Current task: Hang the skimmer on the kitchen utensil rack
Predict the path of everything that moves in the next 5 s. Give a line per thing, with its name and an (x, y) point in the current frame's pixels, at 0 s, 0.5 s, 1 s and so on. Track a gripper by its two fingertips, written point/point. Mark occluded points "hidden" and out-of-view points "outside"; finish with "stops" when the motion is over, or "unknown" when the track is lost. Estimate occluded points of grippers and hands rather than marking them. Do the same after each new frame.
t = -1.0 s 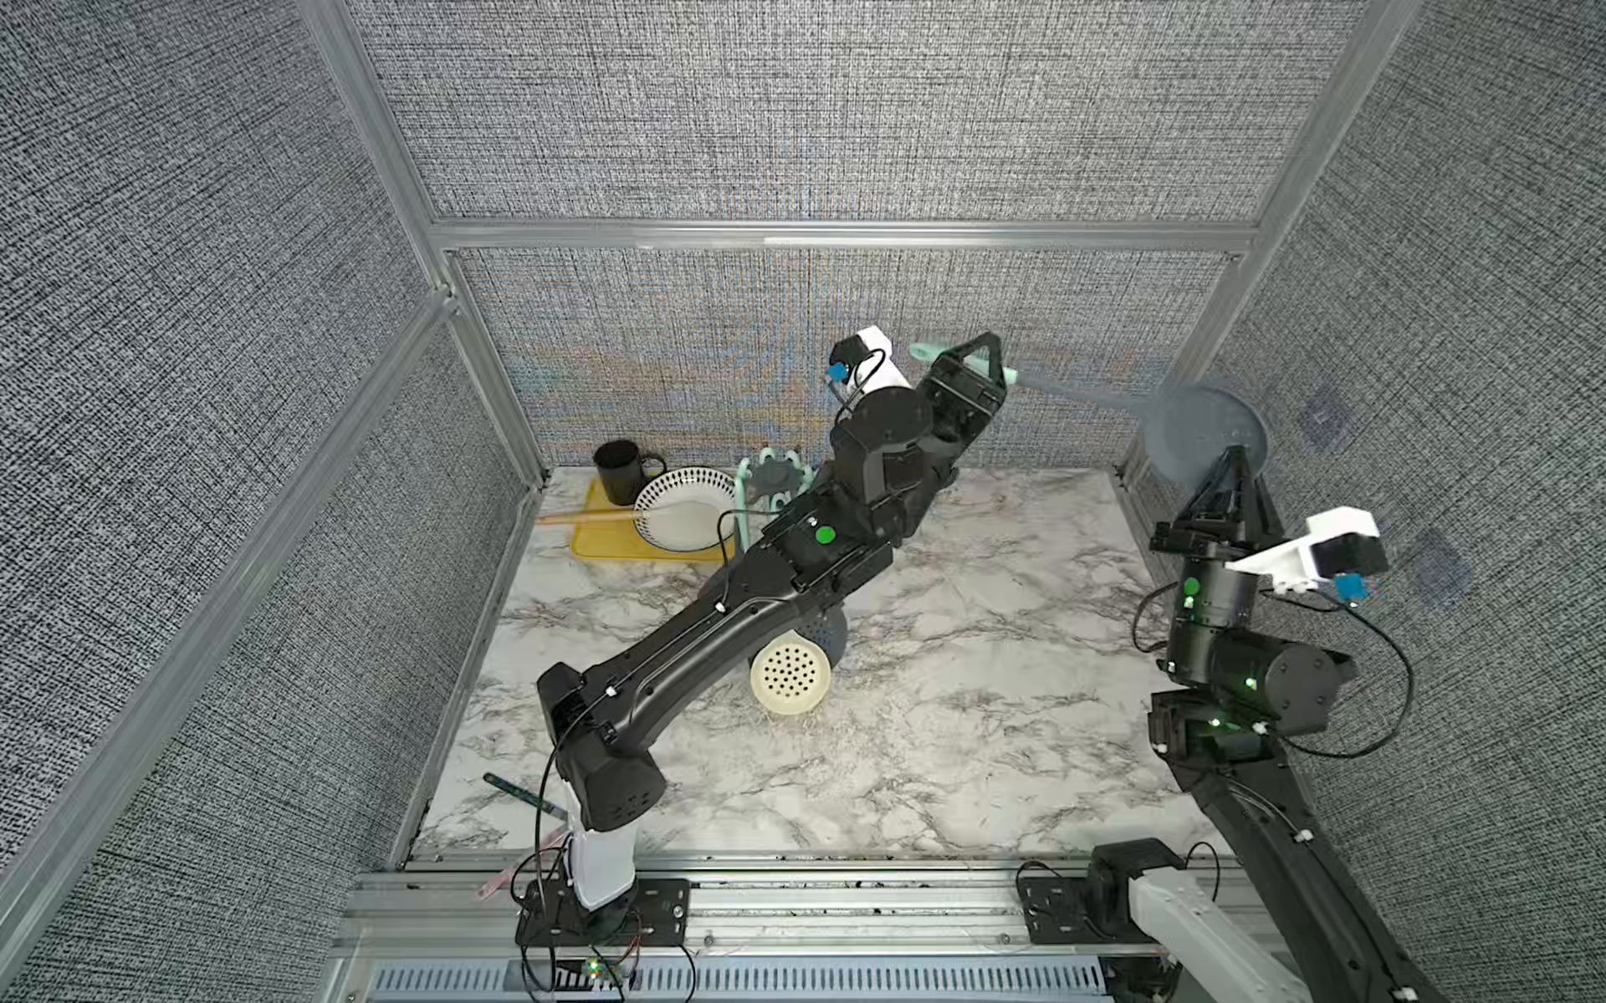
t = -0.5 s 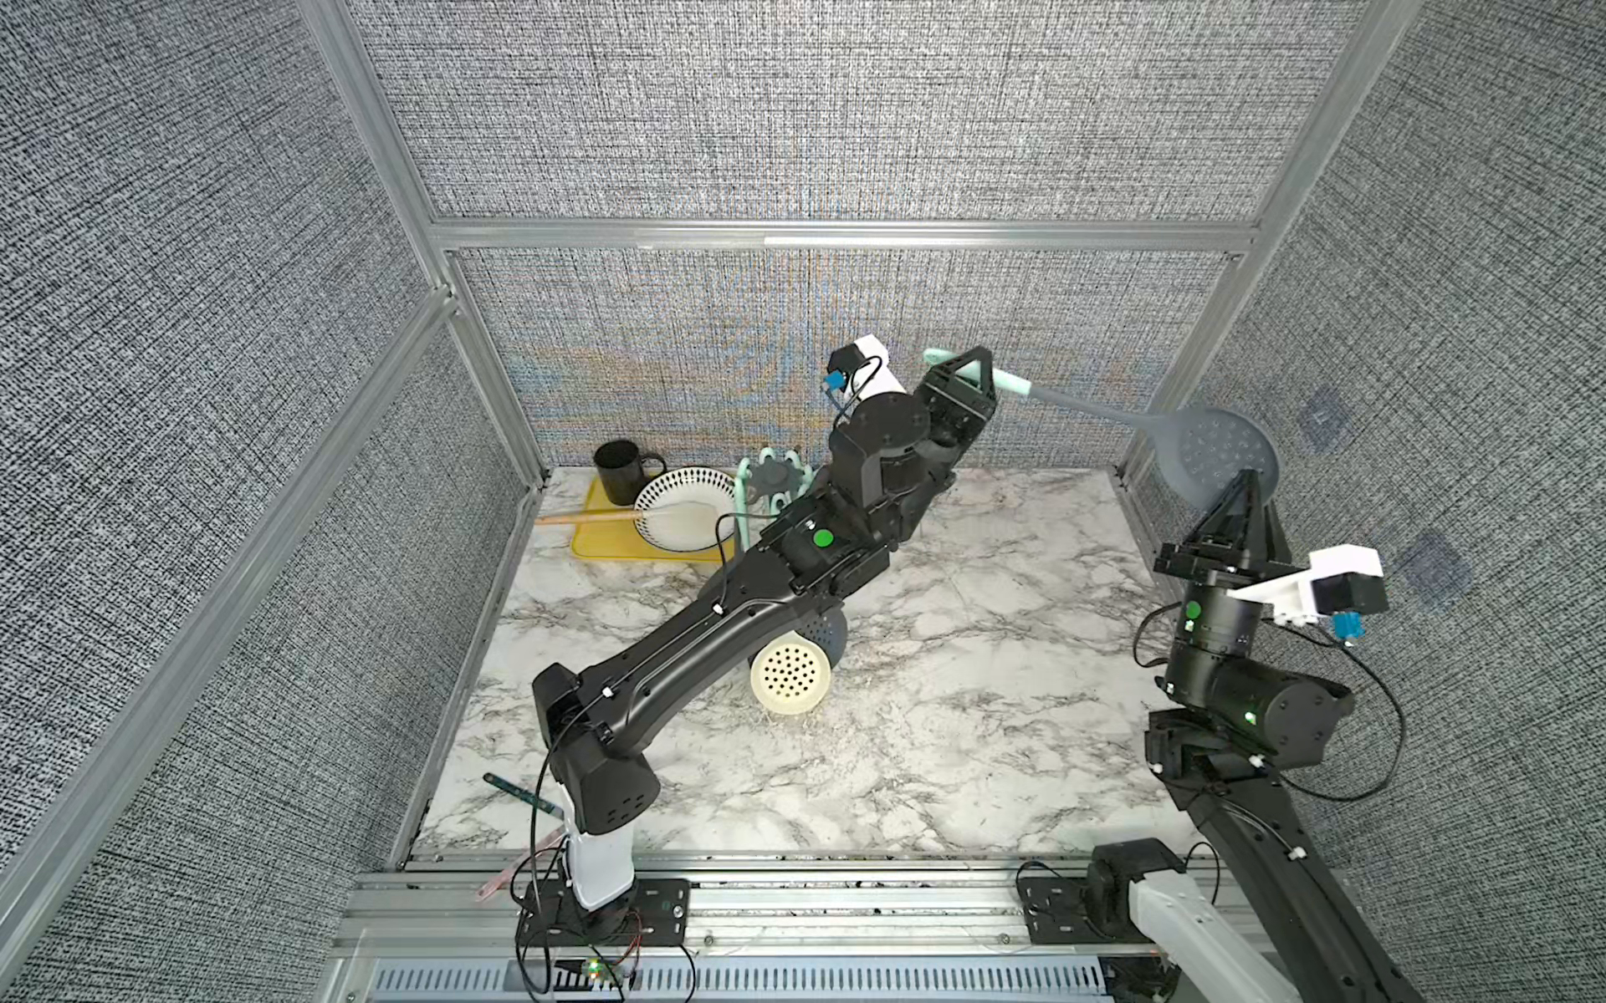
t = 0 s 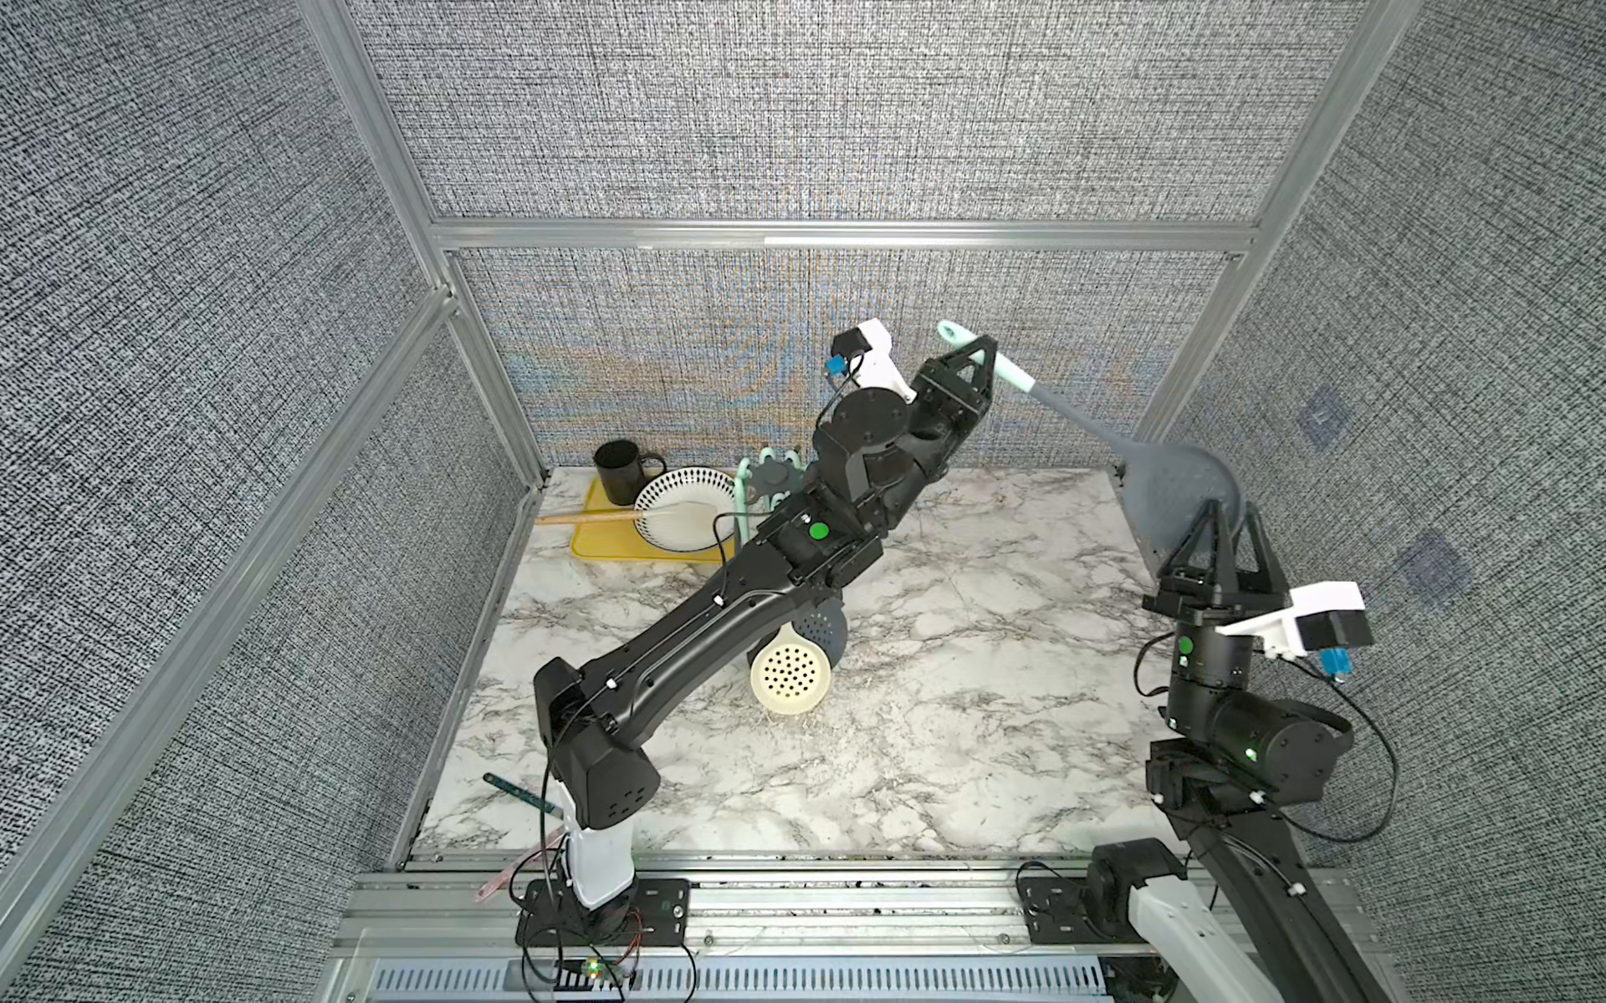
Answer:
gray skimmer with mint handle: (1104, 439) (1046, 464) (856, 624) (750, 695) (725, 659) (722, 645) (723, 648) (724, 648) (730, 645) (729, 644) (727, 632)
robot's left gripper: (980, 349)/(986, 340) (1012, 325)/(1025, 328) (898, 509)/(908, 524) (769, 633)/(780, 645) (744, 555)/(756, 564) (733, 539)/(744, 546) (739, 538)/(750, 545) (742, 540)/(753, 547) (745, 541)/(756, 548) (742, 545)/(753, 552) (739, 521)/(750, 528)
robot's right gripper: (1213, 502)/(1243, 503) (1175, 549)/(1263, 531) (1113, 544)/(1184, 502) (1018, 553)/(1064, 520) (938, 577)/(979, 540) (932, 578)/(975, 541) (934, 577)/(979, 541) (933, 588)/(977, 553) stops

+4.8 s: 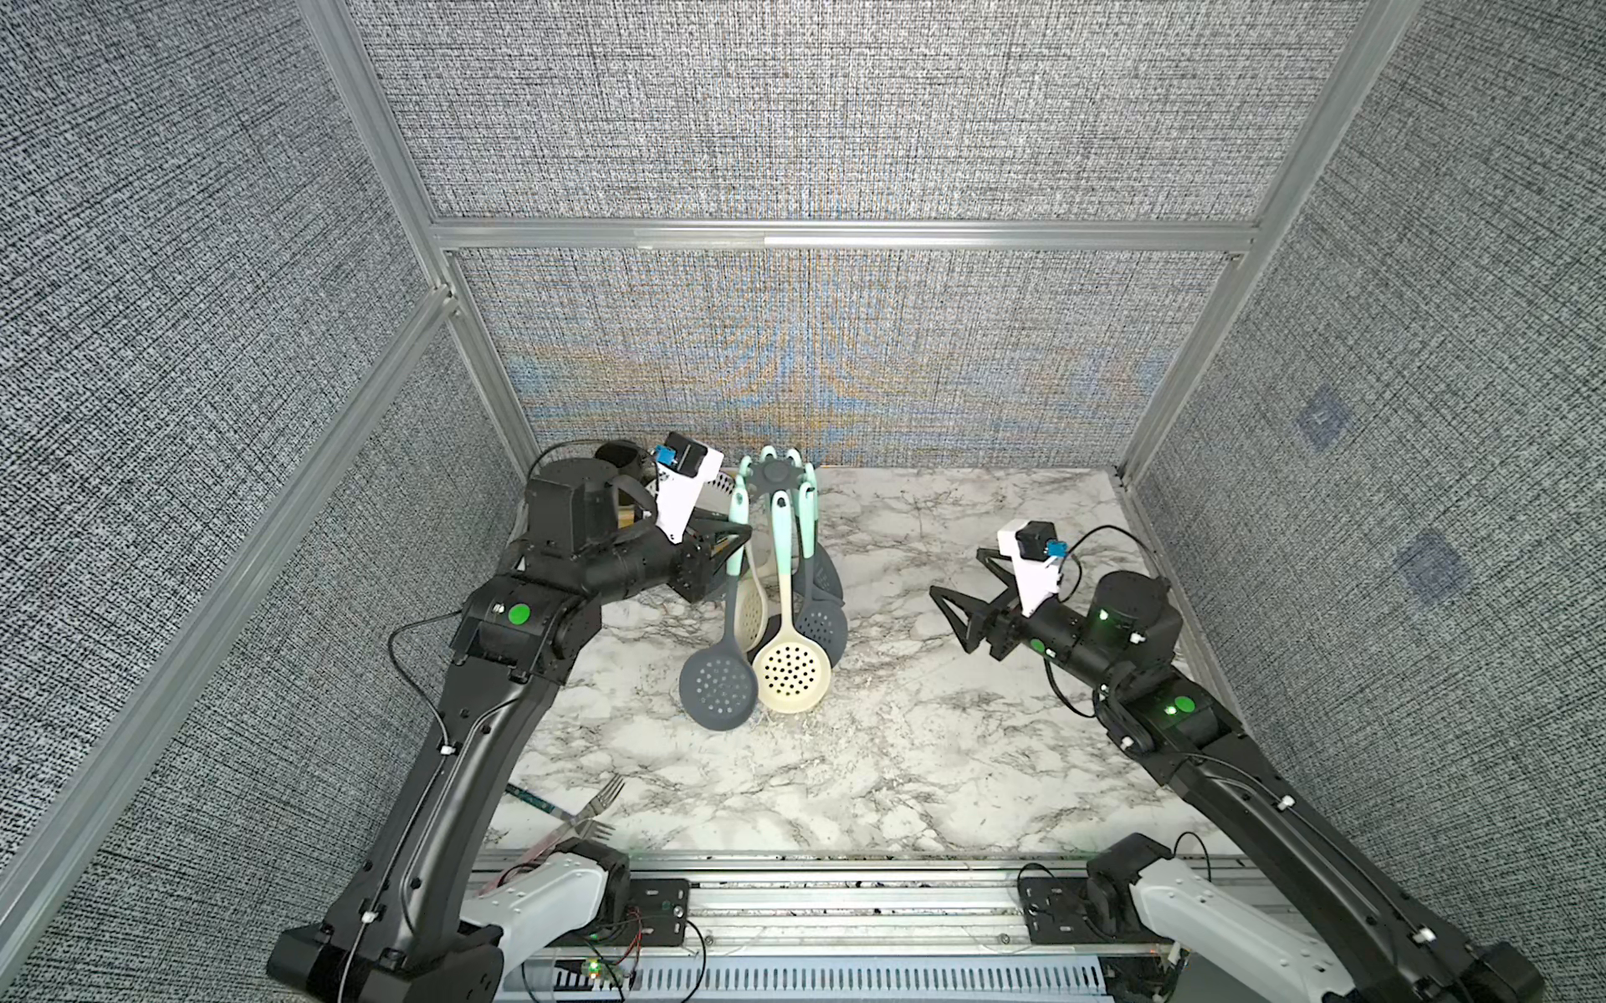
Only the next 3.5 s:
robot's left gripper: (737, 523)/(748, 531) (745, 531)/(755, 538) (749, 528)/(759, 535) (738, 524)/(768, 542) (672, 562)/(737, 598) (582, 605)/(653, 598) (592, 617)/(654, 613) (605, 596)/(667, 598)
robot's right gripper: (931, 589)/(975, 554) (931, 591)/(975, 557) (931, 591)/(975, 557) (931, 593)/(974, 558) (949, 579)/(1005, 557) (1027, 575)/(1091, 583) (1023, 602)/(1084, 606) (1019, 605)/(1081, 604)

